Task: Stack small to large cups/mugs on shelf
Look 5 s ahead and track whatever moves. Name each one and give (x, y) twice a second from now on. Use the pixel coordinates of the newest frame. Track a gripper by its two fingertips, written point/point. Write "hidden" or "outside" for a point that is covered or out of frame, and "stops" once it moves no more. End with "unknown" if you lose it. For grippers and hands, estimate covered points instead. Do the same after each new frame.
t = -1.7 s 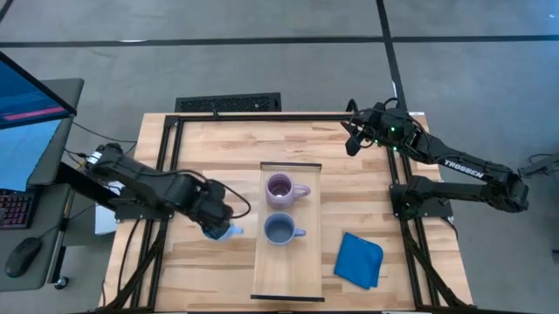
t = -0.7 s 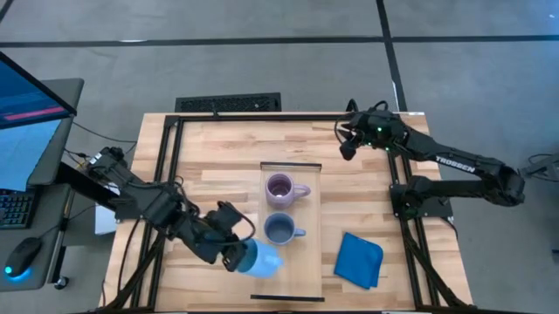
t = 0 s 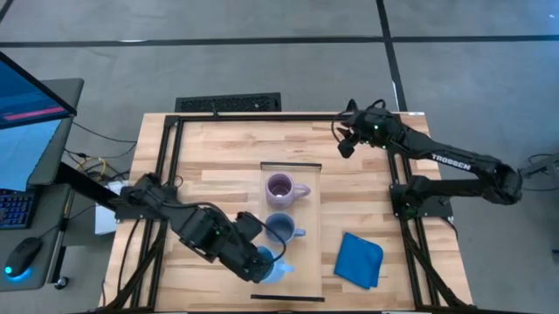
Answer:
robot's left gripper: (252, 253)/(252, 253) (254, 258)/(254, 258) (256, 262)/(256, 262) (258, 263)/(258, 263) (257, 263)/(258, 263) (258, 264)/(262, 267) (258, 263)/(264, 267) (258, 260)/(264, 264) (252, 225)/(258, 230) (249, 179)/(252, 187) (205, 149)/(209, 157)
robot's right gripper: (336, 128)/(340, 123) (341, 122)/(346, 117) (342, 122)/(346, 117) (342, 122)/(346, 117) (342, 122)/(346, 117) (342, 122)/(346, 117) (342, 122)/(346, 117) (342, 122)/(346, 117) (341, 123)/(346, 117) (346, 130)/(349, 123) (368, 153)/(368, 145)

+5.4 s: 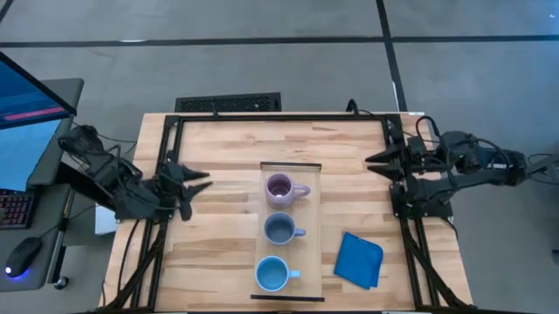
robot's left gripper: (210, 174)/(212, 181) (232, 239)/(230, 246) (251, 258)/(250, 266) (259, 264)/(258, 272) (260, 265)/(258, 273) (260, 266)/(258, 274) (262, 263)/(261, 271) (262, 264)/(260, 272) (262, 266)/(260, 274) (266, 274)/(264, 282) (253, 247)/(253, 254)

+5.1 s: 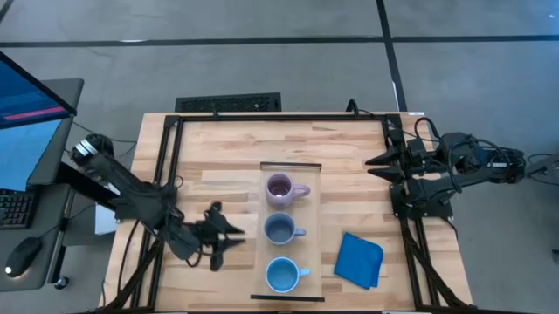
robot's left gripper: (247, 234)/(247, 241) (223, 178)/(226, 185) (214, 168)/(217, 174) (218, 156)/(220, 161) (218, 147)/(220, 152) (214, 149)/(216, 153) (209, 149)/(212, 153) (209, 148)/(211, 152) (212, 152)/(215, 157) (215, 155)/(218, 160) (217, 158)/(219, 163)
robot's right gripper: (368, 171)/(366, 163) (368, 172)/(366, 162) (371, 177)/(369, 167) (357, 169)/(356, 161) (355, 165)/(355, 157) (361, 164)/(360, 157) (360, 166)/(359, 159) (357, 164)/(357, 157) (353, 165)/(353, 158) stops

